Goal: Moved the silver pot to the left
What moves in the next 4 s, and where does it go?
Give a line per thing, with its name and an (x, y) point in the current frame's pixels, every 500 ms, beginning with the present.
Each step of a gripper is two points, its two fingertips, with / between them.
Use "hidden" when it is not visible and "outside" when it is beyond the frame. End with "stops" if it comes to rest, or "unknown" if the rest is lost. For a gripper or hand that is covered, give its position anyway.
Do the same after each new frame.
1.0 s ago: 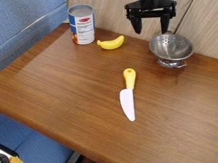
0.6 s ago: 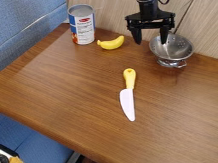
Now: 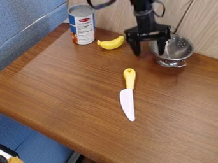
silver metal colander: (171, 50) (169, 50) (160, 52) (150, 53) (124, 55) (93, 56) (75, 58) (73, 60) (72, 61)
black robot gripper: (138, 55)/(161, 55) (145, 58)/(156, 56) (137, 57)/(145, 56) (129, 57)/(134, 55) (104, 60)/(109, 58) (75, 63)/(80, 61) (56, 66)/(63, 63) (52, 69)/(66, 63) (50, 70)/(67, 63)

